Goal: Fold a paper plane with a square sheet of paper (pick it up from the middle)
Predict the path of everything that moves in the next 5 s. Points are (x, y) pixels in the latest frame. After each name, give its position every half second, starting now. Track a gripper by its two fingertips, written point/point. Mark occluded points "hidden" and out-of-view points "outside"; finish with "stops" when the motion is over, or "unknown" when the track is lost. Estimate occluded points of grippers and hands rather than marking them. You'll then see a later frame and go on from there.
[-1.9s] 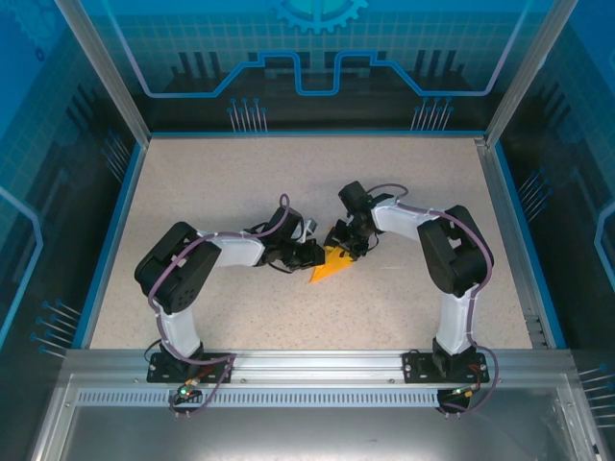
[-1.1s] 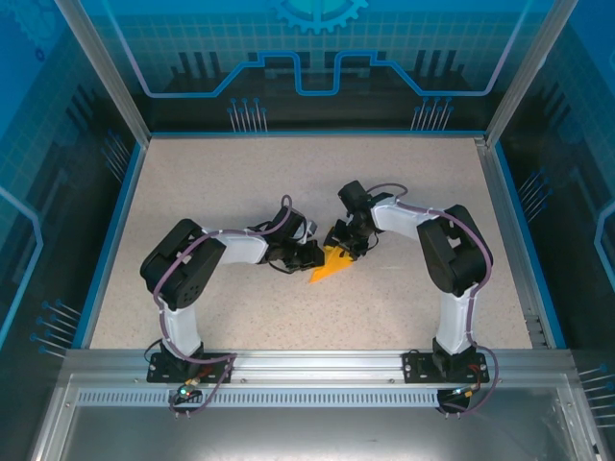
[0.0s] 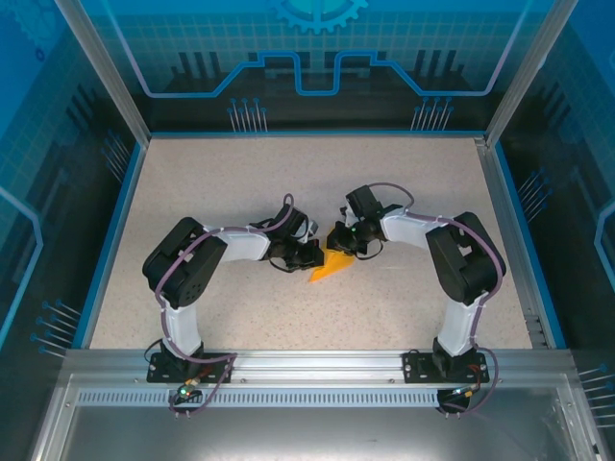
robot's right gripper: (328, 248)/(332, 250) (332, 249)/(335, 251) (336, 248)/(339, 249) (334, 237)/(338, 239) (327, 255)/(328, 255) (333, 253)/(333, 253) (345, 239)/(346, 240) (361, 221)/(363, 222) (330, 251)/(332, 252) stops

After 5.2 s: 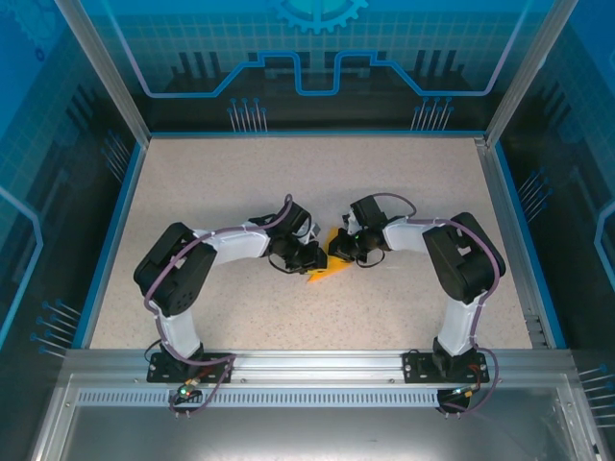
robot's left gripper: (321, 270)/(326, 269) (322, 274)/(326, 273) (318, 274)/(322, 273) (317, 274)/(320, 273) (316, 274)/(319, 273) (312, 276)/(315, 275) (309, 279)/(311, 278) (302, 285)/(304, 284) (316, 274)/(317, 274) stops

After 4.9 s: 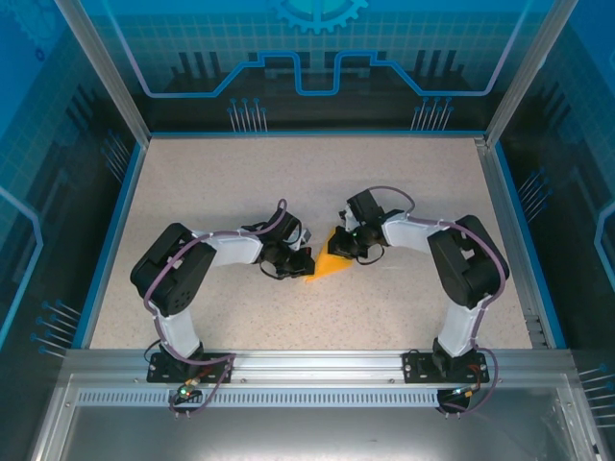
robot's right gripper: (329, 253)/(331, 254) (319, 264)/(320, 264) (319, 265)/(321, 265) (334, 250)/(335, 250) (344, 236)/(346, 237) (321, 263)/(323, 263) (317, 268)/(318, 268) (321, 265)/(321, 265) (346, 239)/(346, 239) (349, 229)/(349, 229) (322, 258)/(323, 258)

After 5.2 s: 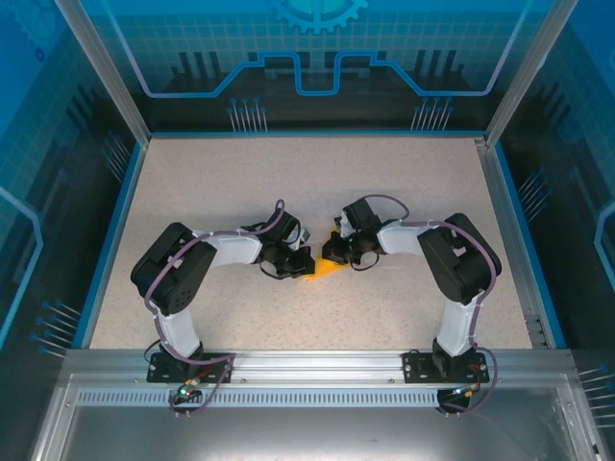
orange folded paper: (336, 253) (336, 253) (336, 253) (336, 253) (336, 252) (335, 250) (329, 242) (321, 224) (317, 220) (312, 223) (307, 228)
robot's left gripper: (313, 274)/(313, 274) (311, 277)/(312, 277) (302, 279)/(303, 279) (295, 257)/(311, 252) (284, 249)/(306, 242) (279, 247)/(304, 236) (281, 248)/(303, 234) (298, 243)/(312, 224) (307, 230)/(312, 220) (308, 230)/(309, 229) (288, 220)/(290, 219)
robot's right gripper: (323, 258)/(323, 258) (322, 258)/(323, 259) (321, 255)/(325, 256) (331, 237)/(346, 245) (331, 246)/(343, 253) (325, 242)/(332, 247) (322, 237)/(323, 238) (318, 217)/(318, 217) (313, 214)/(314, 215) (320, 215)/(327, 223) (344, 214)/(366, 225)

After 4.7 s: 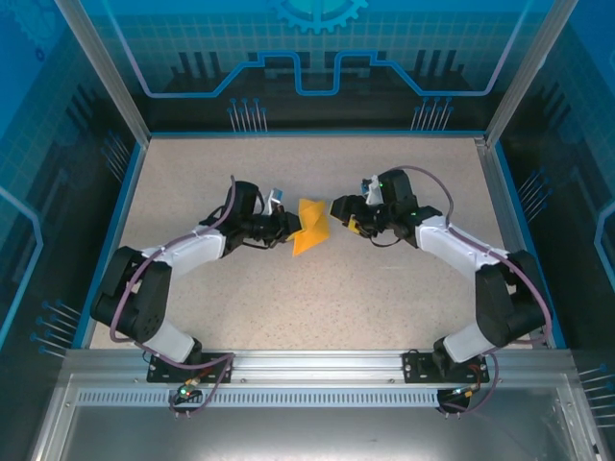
orange folded paper: (309, 225) (306, 230) (303, 235) (307, 241) (310, 244) (311, 244) (316, 246) (330, 249) (331, 249) (321, 251) (321, 251)
robot's left gripper: (304, 229)/(305, 228) (276, 225)/(280, 225) (285, 244)/(299, 244) (294, 235)/(317, 227) (262, 241)/(285, 226) (260, 244)/(282, 226) (261, 244)/(284, 226) (260, 249)/(283, 231) stops
robot's right gripper: (330, 213)/(343, 223) (349, 216)/(371, 228) (353, 221)/(376, 232) (347, 227)/(371, 237) (303, 241)/(323, 244) (299, 251)/(317, 253) (314, 259)/(329, 256) (314, 245)/(332, 243) (306, 242)/(324, 242) (297, 243)/(314, 243) (330, 252)/(344, 252)

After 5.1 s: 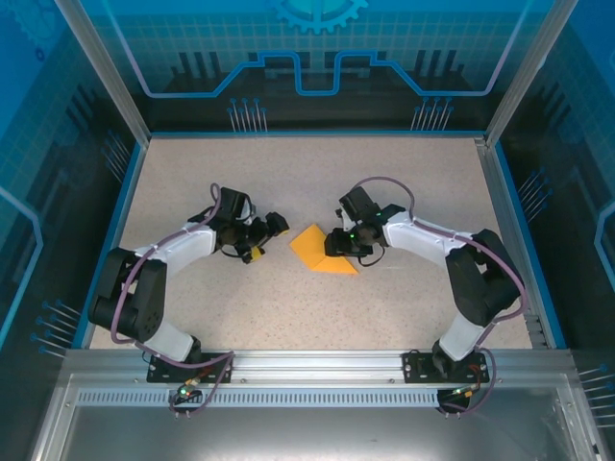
orange folded paper: (321, 251) (322, 251) (324, 251) (325, 250) (325, 249) (322, 248) (316, 246) (315, 244) stops
robot's left gripper: (264, 251)/(286, 232) (283, 261)/(302, 242) (299, 266)/(315, 251) (308, 268)/(321, 253) (315, 261)/(320, 257) (315, 259)/(316, 258) (303, 257)/(304, 256) (309, 247)/(310, 246) (309, 249)/(310, 248) (305, 246)/(307, 244) (304, 246)/(307, 242)
robot's right gripper: (329, 252)/(343, 253) (326, 251)/(338, 253) (330, 253)/(341, 256) (331, 251)/(340, 256) (330, 250)/(340, 255) (337, 245)/(352, 243) (320, 259)/(331, 246) (312, 267)/(320, 254) (315, 257)/(320, 250) (314, 255)/(316, 252) (312, 253)/(314, 251)

